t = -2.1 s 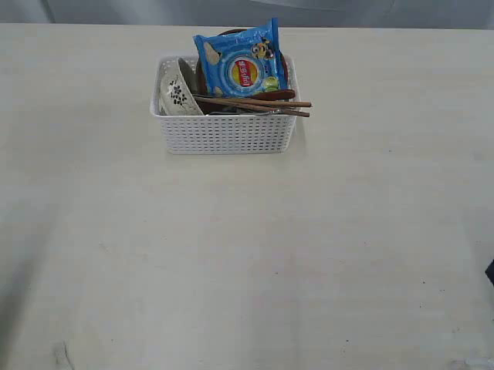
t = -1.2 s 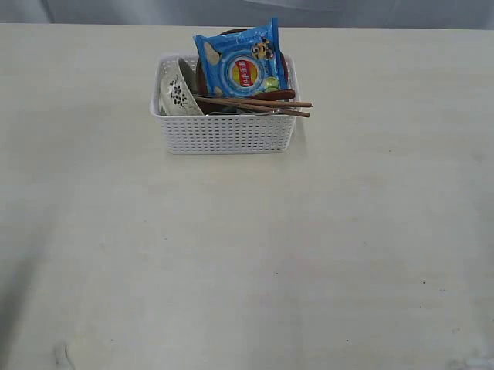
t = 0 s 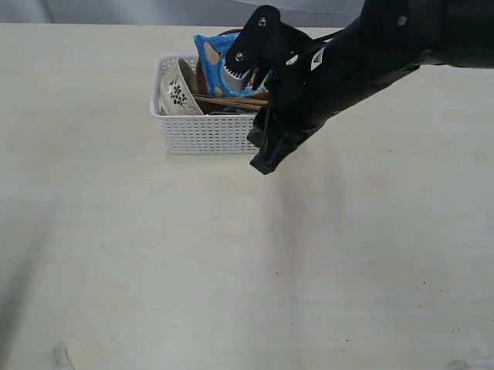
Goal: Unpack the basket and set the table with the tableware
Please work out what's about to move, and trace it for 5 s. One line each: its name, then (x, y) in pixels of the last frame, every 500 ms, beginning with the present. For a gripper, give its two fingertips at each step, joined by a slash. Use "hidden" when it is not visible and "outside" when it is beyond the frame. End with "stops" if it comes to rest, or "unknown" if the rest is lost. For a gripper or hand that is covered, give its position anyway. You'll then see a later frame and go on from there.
wooden chopstick: (252, 102) (252, 102) (252, 102) (251, 102) (252, 97) (257, 88) (272, 69) (254, 100) (210, 181) (165, 261) (165, 261)
wooden chopstick: (252, 106) (252, 106) (251, 106) (250, 106) (250, 106) (249, 105) (248, 97) (248, 101) (250, 120) (252, 140) (234, 137)
metal fork: (252, 113) (252, 113) (251, 113) (250, 113) (251, 106) (255, 93) (267, 77) (268, 103) (260, 166) (253, 228) (253, 228)
robot's right gripper: (254, 143)/(269, 118) (280, 114)/(294, 88) (271, 117)/(284, 92) (275, 127)/(283, 109) (278, 115)/(280, 109) (286, 94)/(288, 88) (300, 70)/(303, 62) (291, 51)/(296, 44) (281, 81)/(286, 77) (281, 164)/(285, 161) (299, 147)/(302, 143)

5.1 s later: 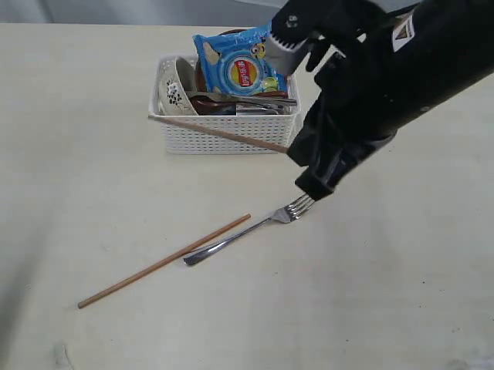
wooden chopstick: (165, 261) (165, 261) (165, 260) (165, 260) (165, 260) (165, 260) (162, 250) (147, 202) (130, 192) (113, 183) (111, 181)
wooden chopstick: (231, 136) (200, 176) (169, 216) (164, 224) (164, 224) (164, 224) (159, 218) (137, 193) (123, 182) (108, 171) (109, 160)
robot's right gripper: (293, 158)/(296, 154) (230, 223)/(232, 218) (203, 217)/(215, 192) (239, 238)/(249, 211) (196, 227)/(209, 205) (202, 249)/(207, 225) (211, 243)/(215, 220) (185, 213)/(186, 208) (144, 188)/(150, 169) (150, 185)/(169, 156) (264, 229)/(300, 229)

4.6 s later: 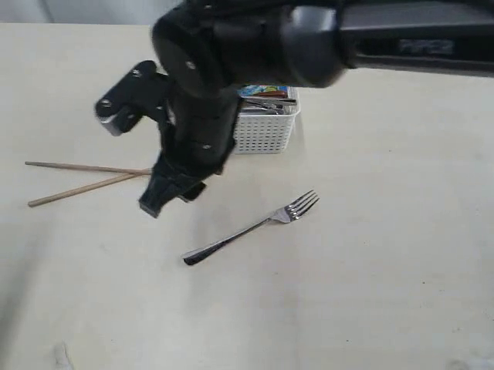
blue chip bag: (241, 62) (241, 62) (241, 62) (241, 62) (241, 62) (241, 62) (241, 62) (241, 62) (241, 62) (242, 67) (243, 74)
wooden chopstick: (105, 169) (110, 157) (114, 146) stops
metal fork: (253, 228) (253, 228) (253, 228) (247, 223) (244, 237) (244, 257) (243, 262) stops
robot's right gripper: (178, 197)/(200, 170) (260, 229)/(296, 235) (243, 226)/(274, 242) (244, 211)/(270, 230) (244, 220)/(247, 221) (233, 252)/(256, 253) (266, 133)/(304, 120) (268, 112)/(291, 91) (276, 111)/(285, 101) (276, 94)/(276, 94) (258, 116)/(271, 93)

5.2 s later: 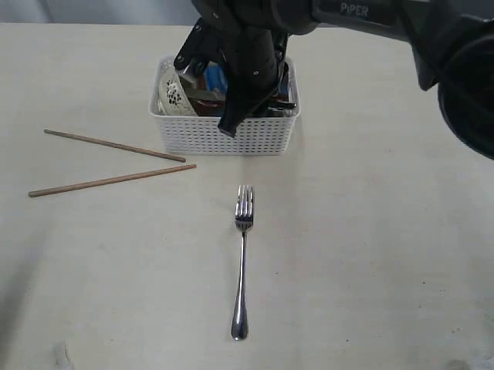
white plastic basket: (225, 106) (233, 95) stops
blue chip bag: (244, 76) (257, 69) (257, 61) stops
white patterned bowl: (179, 91) (191, 72) stops
metal fork: (243, 262) (243, 262) (243, 262) (243, 262) (243, 262) (243, 262) (244, 262) (251, 262) stops
metal table knife: (242, 100) (247, 93) (255, 67) (270, 61) (276, 92) (247, 240) (204, 255) (216, 256) (221, 256) stops
dark wooden spoon: (239, 104) (242, 96) stops
brown plate: (242, 76) (255, 69) stops
shiny metal cup: (249, 119) (256, 111) stops
robot's right gripper: (259, 121)/(271, 99) (273, 108)/(278, 100) (279, 77)/(284, 68) (285, 51)/(290, 41) (325, 112)/(335, 105) (251, 288)/(264, 286) (213, 281)/(226, 282) (219, 282)/(231, 285) (201, 290)/(230, 296) (254, 246)/(287, 251) (250, 258)/(276, 262)

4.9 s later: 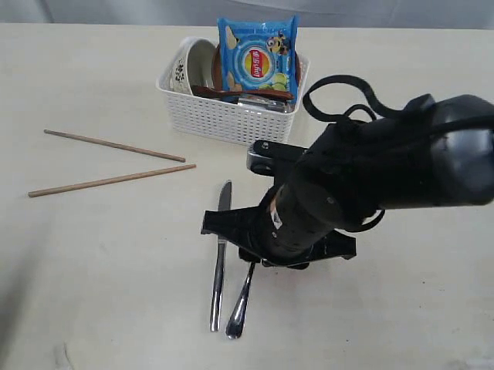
white plastic basket: (233, 95) (233, 95) (233, 95) (233, 95) (233, 95) (233, 95) (235, 93) (226, 91) (220, 90) (222, 96) (225, 97)
blue chip bag: (258, 59) (258, 59) (258, 59) (258, 59) (258, 59) (258, 59) (262, 58) (254, 56) (252, 53) (252, 54) (257, 49)
white patterned bowl: (193, 71) (193, 71) (193, 71) (193, 71) (193, 71) (193, 71) (195, 70) (186, 70) (178, 66) (182, 75) (187, 65)
metal fork: (253, 262) (249, 259) (246, 254) stops
dark wooden spoon: (242, 93) (242, 93) (242, 93) (242, 93) (242, 93) (242, 93) (243, 91) (234, 89) (230, 86) (234, 90) (238, 89)
brown plate: (255, 67) (255, 67) (255, 67) (255, 67) (255, 67) (255, 67) (259, 66) (251, 64) (247, 62) (248, 64) (253, 58)
shiny metal cup: (256, 109) (256, 109) (256, 109) (256, 109) (256, 109) (256, 109) (257, 107) (249, 106) (246, 104) (251, 106) (254, 108)
robot's right gripper: (248, 255)/(275, 259) (248, 252)/(252, 252) (242, 244)/(246, 245) (243, 248)/(247, 248) (225, 232)/(258, 228) (195, 50)/(228, 58) (174, 60)/(199, 66) (166, 63)/(169, 64) (161, 56)/(164, 57) (164, 65)/(167, 65) (165, 56)/(168, 57)

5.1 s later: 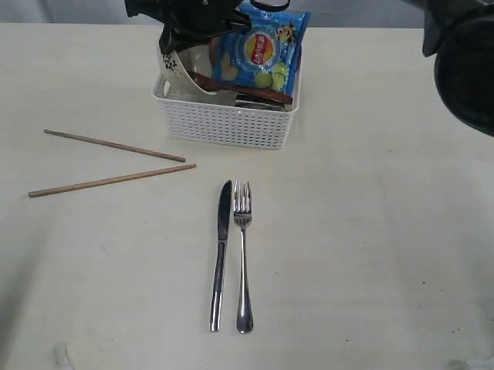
white plastic basket: (226, 96) (222, 96) (210, 96) (208, 96) (208, 96) (213, 97) (219, 97) (221, 97) (222, 97) stops
blue chip bag: (259, 48) (256, 52) (243, 52) (241, 53) (242, 54) (247, 55) (253, 55) (255, 56) (256, 58) (259, 59) (267, 55)
white patterned bowl: (188, 62) (177, 65) (159, 63) (161, 69) (168, 76) (176, 81) (184, 85) (188, 86) (188, 86) (192, 82) (194, 82)
dark wooden spoon: (239, 89) (219, 88) (204, 87) (209, 89) (220, 92) (225, 96) (230, 99) (232, 101) (233, 101) (233, 96) (230, 63)
brown plate: (254, 57) (249, 57) (236, 57) (235, 58) (237, 60) (241, 60) (247, 59) (249, 59) (250, 59) (254, 61) (255, 59)
shiny metal cup: (255, 108) (250, 107) (238, 106) (237, 106) (238, 106) (242, 107) (248, 107) (250, 107) stops
robot's right gripper: (164, 48)/(167, 48) (150, 47)/(153, 48) (132, 42)/(135, 43) (120, 38)/(123, 39) (148, 62)/(151, 62) (169, 75)/(171, 75) (168, 93)/(194, 82) (220, 84)/(234, 74) (241, 114)/(264, 99) (249, 114)/(259, 107) (245, 83)/(256, 77)

